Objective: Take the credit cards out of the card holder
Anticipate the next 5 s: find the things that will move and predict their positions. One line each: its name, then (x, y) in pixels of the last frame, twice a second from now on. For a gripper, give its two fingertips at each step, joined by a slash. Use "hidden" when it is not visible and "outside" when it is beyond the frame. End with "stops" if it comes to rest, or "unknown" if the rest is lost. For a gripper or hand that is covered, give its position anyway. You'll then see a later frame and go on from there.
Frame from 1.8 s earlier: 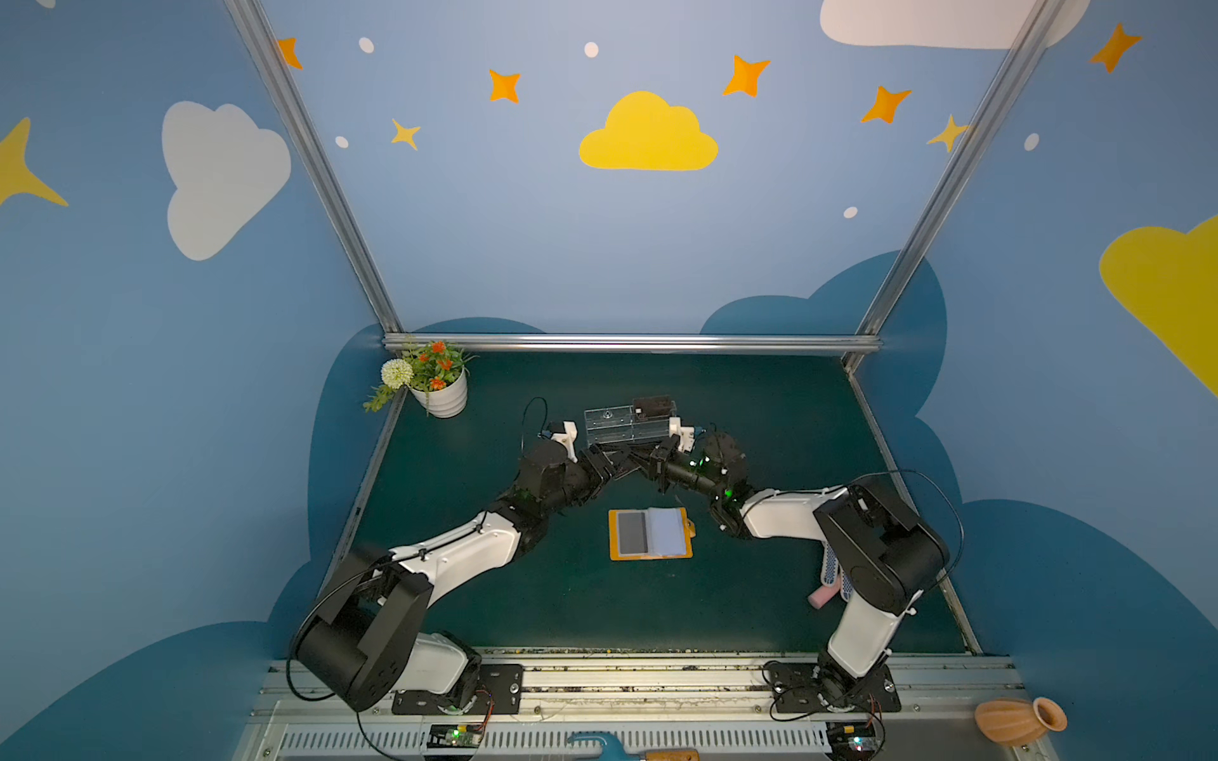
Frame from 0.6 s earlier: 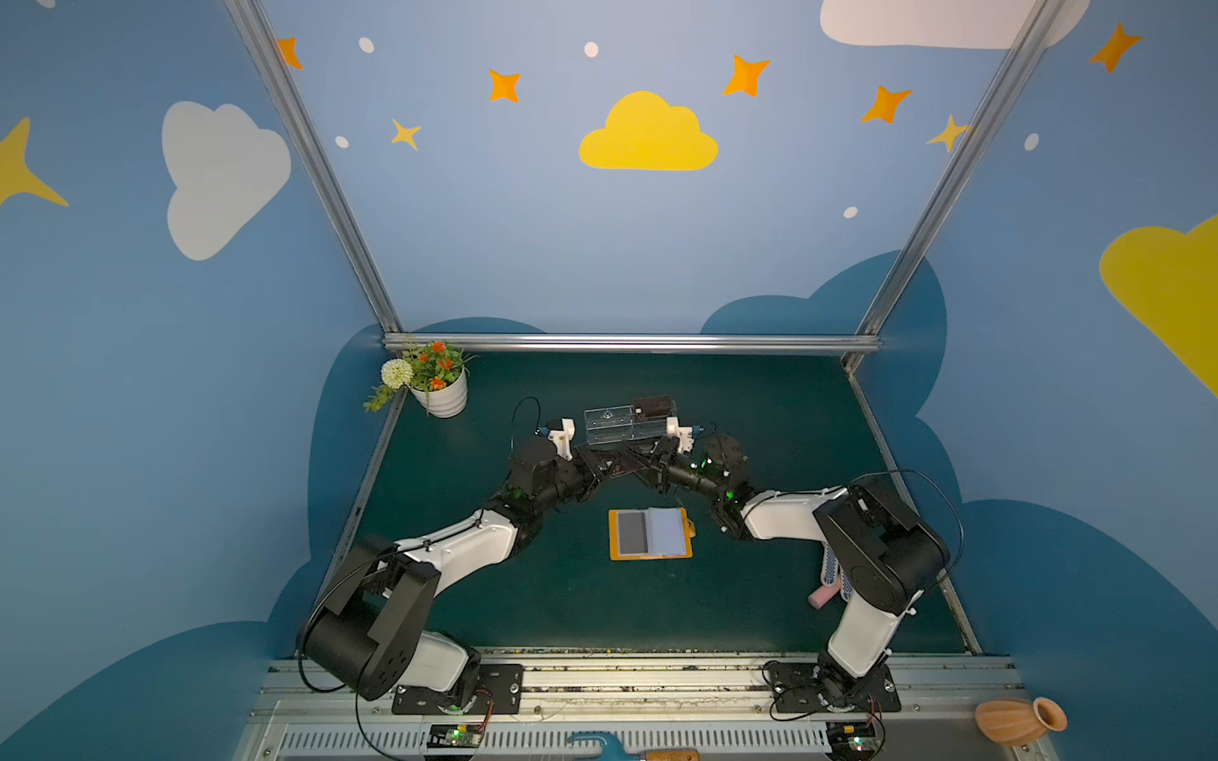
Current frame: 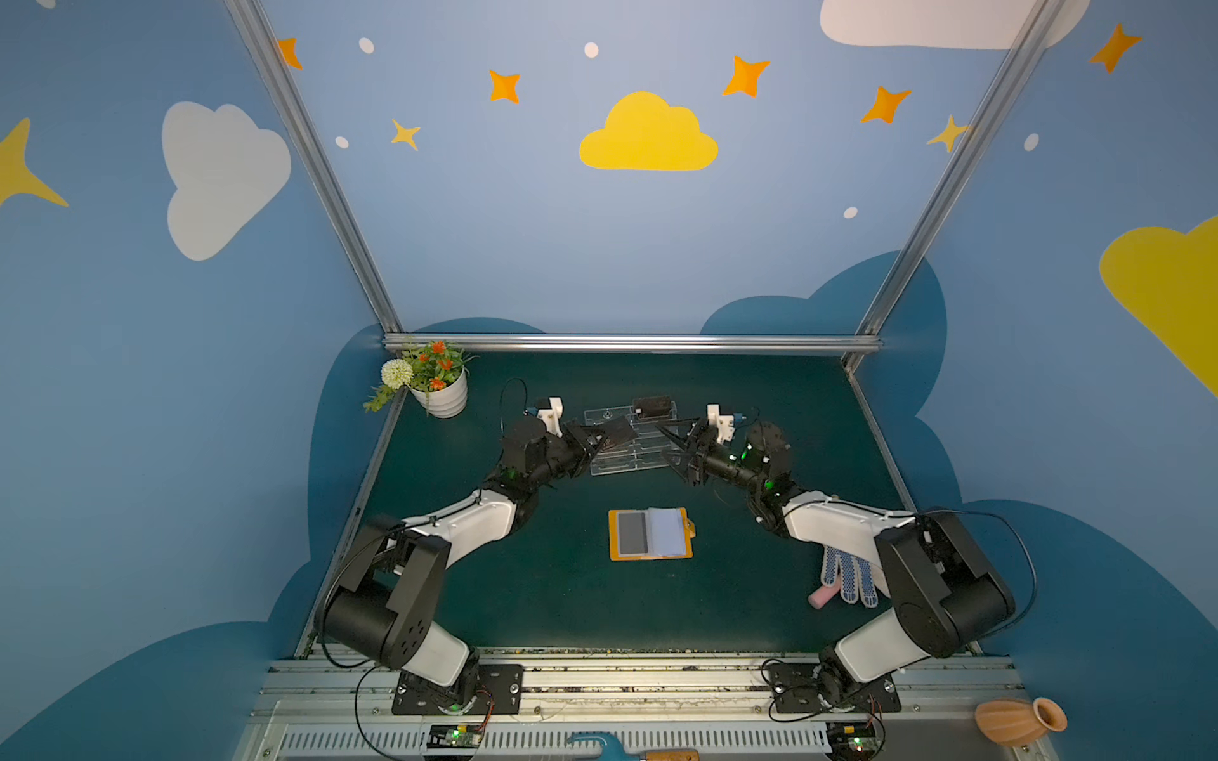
black credit card: (613, 434) (620, 403) (627, 372) (635, 371) (643, 379) (651, 386) (651, 393) stops
left gripper: (603, 434)/(605, 438) (610, 404)/(611, 407) (617, 373)/(617, 377) (626, 372)/(626, 375) (634, 377)/(634, 381) (643, 382)/(643, 386) (644, 388)/(644, 392) stops
right gripper: (660, 430)/(666, 457) (680, 425)/(687, 452) (700, 420)/(708, 448) (701, 419)/(708, 445) (697, 419)/(703, 443) (693, 419)/(698, 441) (693, 417)/(698, 440) (692, 417)/(698, 440) (686, 417)/(692, 440) (681, 417)/(686, 441) (676, 418)/(683, 442)

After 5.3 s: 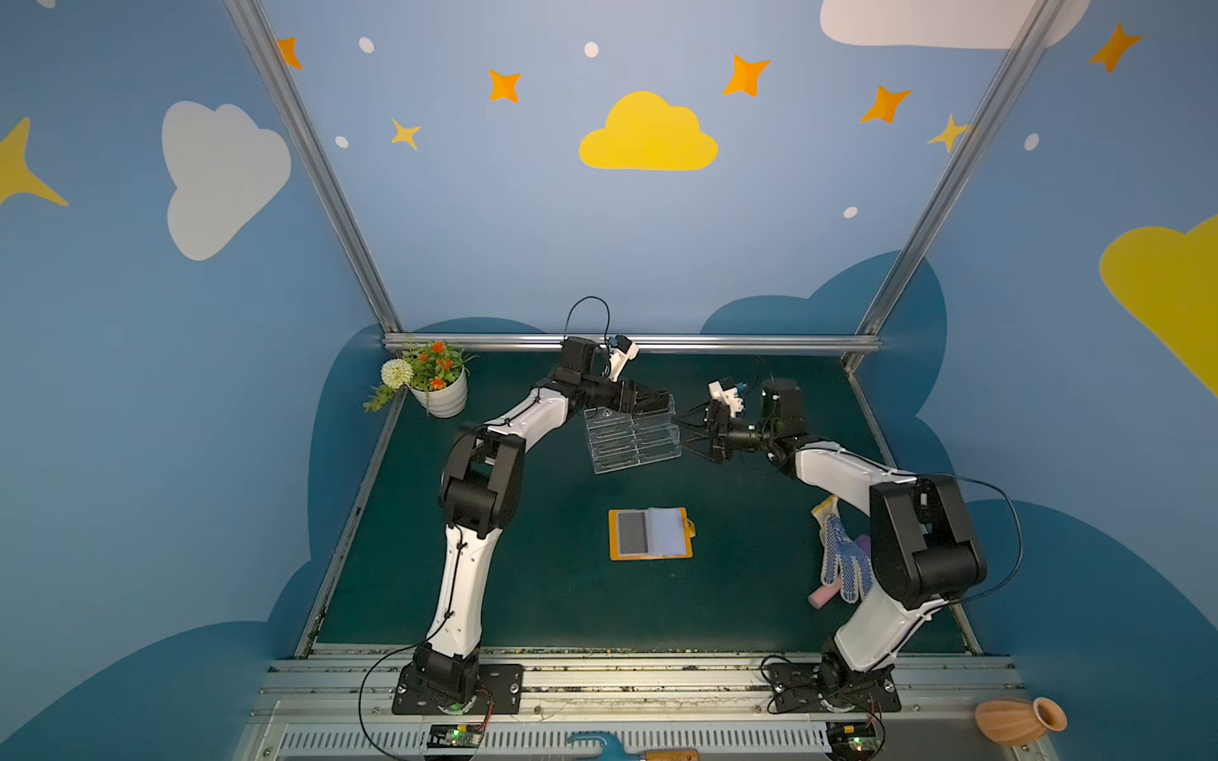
left gripper: (643, 394)/(643, 400) (629, 379)/(631, 389) (612, 393)/(615, 408) (589, 504)/(593, 521) (603, 526)/(599, 543) (619, 530)/(613, 542) (623, 531)/(620, 538) stops
right gripper: (674, 419)/(681, 443) (675, 435)/(687, 457) (670, 464)/(684, 481) (649, 524)/(659, 532) (656, 531)/(663, 537) (662, 538)/(668, 544) (664, 538)/(669, 544) (664, 538)/(670, 544) (661, 535)/(670, 543) (649, 512)/(663, 525) (635, 506)/(648, 521)

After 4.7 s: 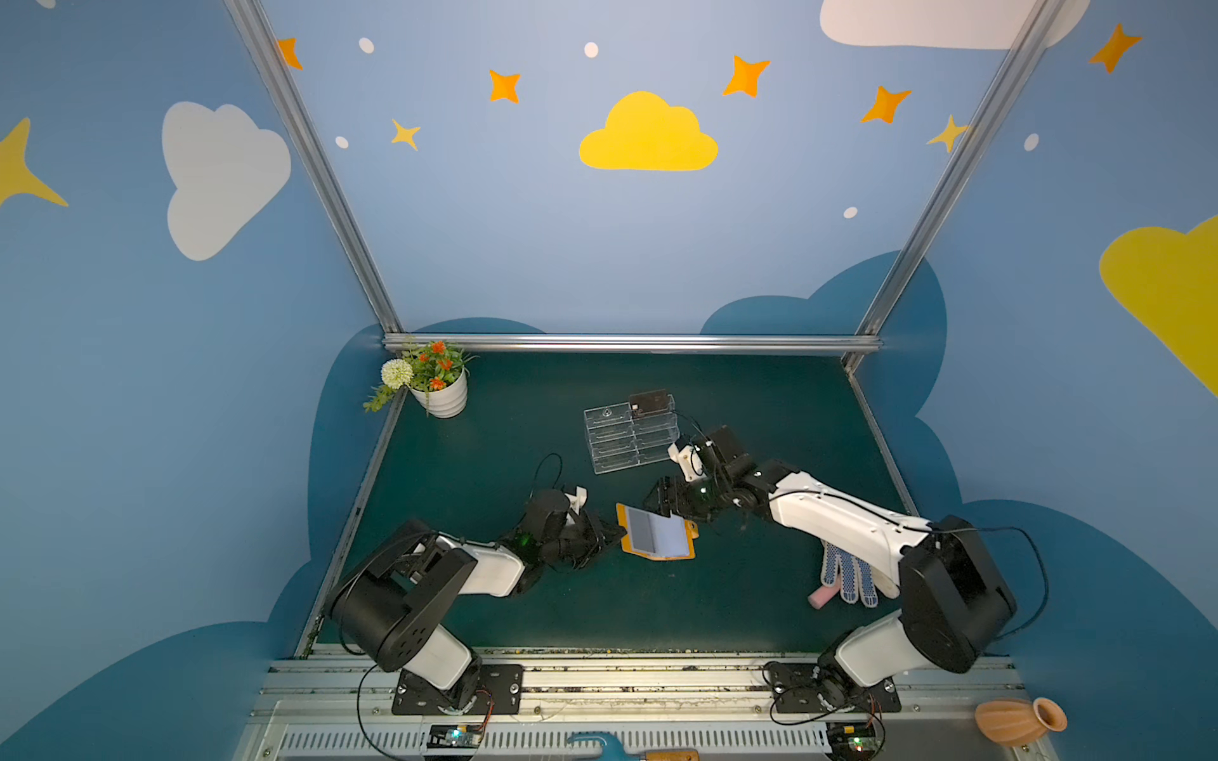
left gripper: (626, 529)/(624, 535) (626, 531)/(624, 537) (626, 533)/(624, 538) (626, 533)/(624, 538) (626, 533)/(624, 538) (627, 531)/(623, 539) (622, 511)/(621, 527) (629, 500)/(628, 520) (655, 522)/(644, 540) stops
right gripper: (643, 498)/(658, 514) (630, 512)/(641, 525) (628, 517)/(638, 527) (630, 519)/(638, 529) (637, 519)/(643, 528) (658, 520)/(665, 527) (680, 517)/(688, 523) (677, 516)/(684, 521) (679, 523)/(685, 527) stops

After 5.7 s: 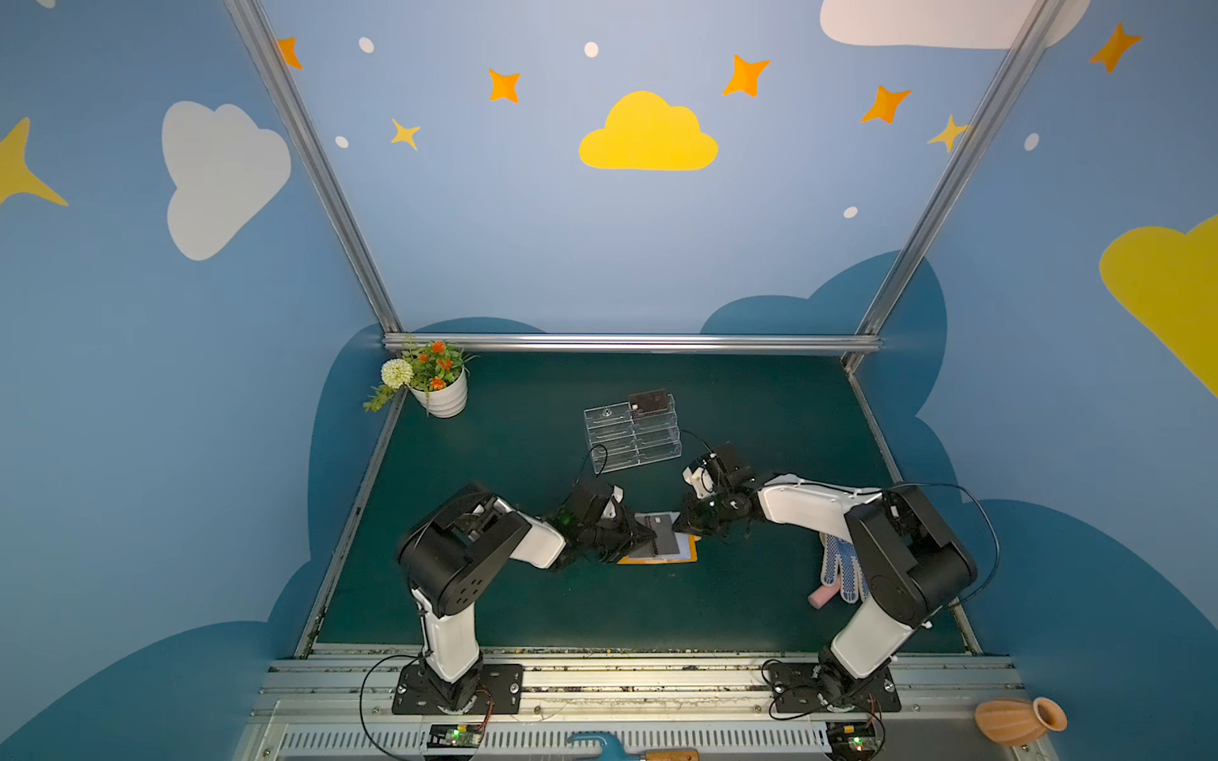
black credit card: (662, 537) (657, 537) (649, 537) (642, 538) (639, 538) (638, 538) (635, 539) (629, 540) (622, 540) stops
left gripper: (653, 533)/(649, 538) (647, 534)/(644, 540) (639, 535)/(636, 540) (632, 536)/(629, 542) (630, 537)/(626, 542) (629, 538)/(625, 543) (625, 538)/(621, 544) (619, 538)/(615, 544) (612, 539)/(609, 545) (607, 540)/(603, 546) (602, 541)/(600, 546)
right gripper: (672, 527)/(678, 531) (670, 528)/(676, 532) (670, 529)/(676, 533) (670, 529)/(676, 533) (657, 528)/(664, 533) (648, 529)/(655, 534) (647, 531)/(655, 535) (645, 528)/(656, 535) (639, 525)/(656, 537) (631, 529)/(654, 543) (630, 531)/(655, 544)

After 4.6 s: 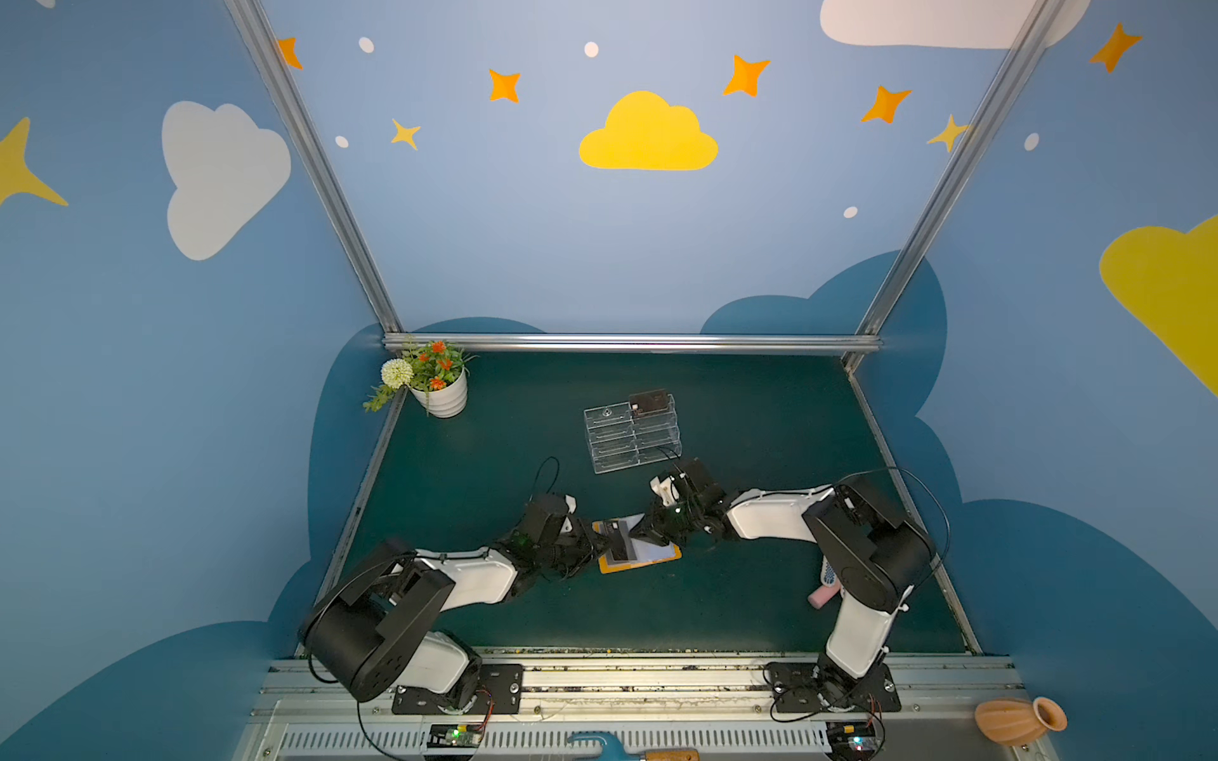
black credit card: (615, 540) (612, 540) (611, 540) (610, 539) (607, 539) (607, 540) (610, 537) (616, 532) (613, 531) (620, 504) (626, 492)
left gripper: (605, 540)/(601, 546) (601, 542)/(599, 546) (599, 542)/(598, 546) (599, 541)/(597, 546) (595, 541)/(594, 547) (593, 541)/(593, 547) (597, 539)/(599, 547) (596, 529)/(609, 546) (562, 511)/(577, 528) (568, 491)/(582, 511) (583, 472)/(592, 494)
right gripper: (630, 531)/(655, 544) (630, 531)/(655, 544) (628, 532)/(648, 549) (616, 535)/(626, 557) (602, 538)/(611, 560) (606, 537)/(613, 553) (615, 533)/(618, 542) (623, 526)/(625, 532) (622, 525)/(624, 531) (631, 497)/(632, 503) (640, 484)/(640, 490)

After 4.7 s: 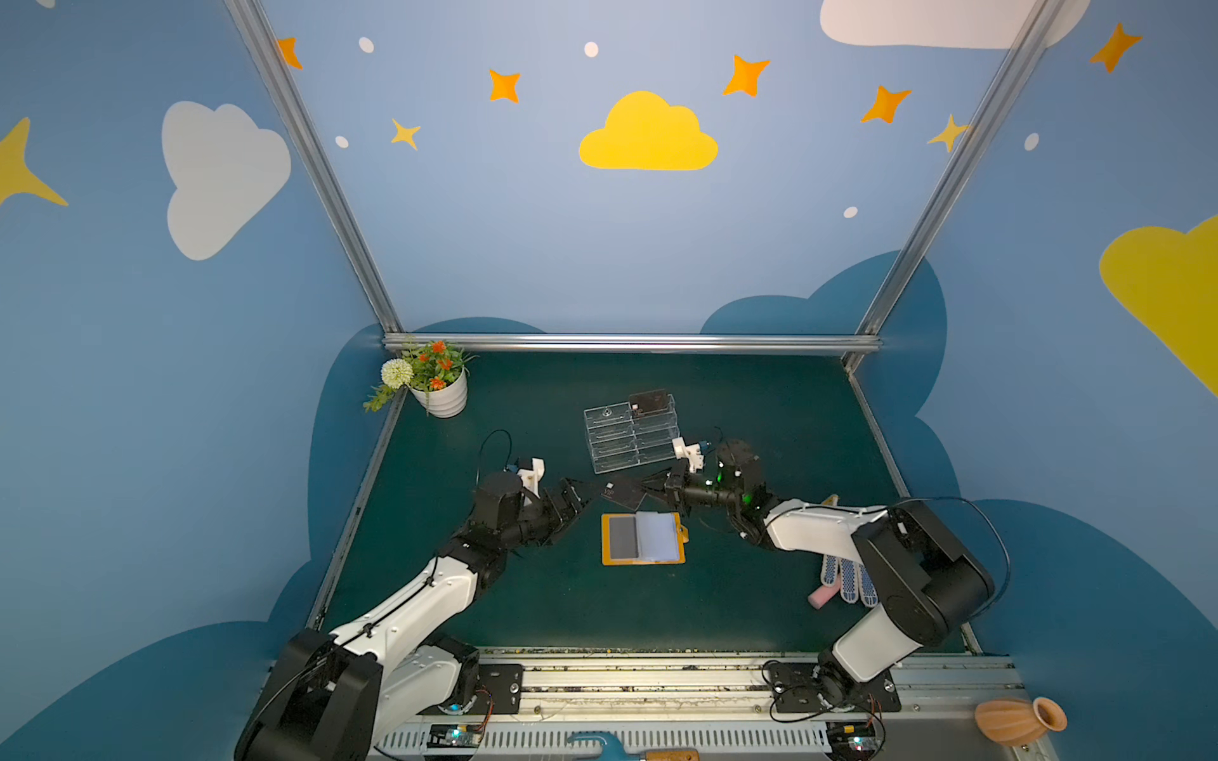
black credit card: (624, 491) (628, 493) (632, 504) (638, 512) (641, 528) (640, 529) (649, 533) (655, 538) (654, 533) (652, 511) (651, 514)
left gripper: (573, 481)/(586, 502) (592, 464)/(598, 487) (603, 479)/(605, 498) (620, 489)/(620, 508) (633, 505)/(631, 524) (636, 511)/(632, 530) (643, 518)/(639, 537) (643, 525)/(639, 544) (640, 521)/(635, 543) (632, 510)/(623, 537) (638, 509)/(628, 538)
right gripper: (636, 483)/(636, 489) (643, 485)/(643, 491) (647, 493)/(647, 498) (653, 500)/(655, 506) (656, 515)/(658, 520) (653, 516)/(655, 521) (661, 521)/(663, 527) (666, 527)/(670, 532) (666, 521)/(669, 527) (662, 495)/(666, 501) (662, 499)/(666, 505)

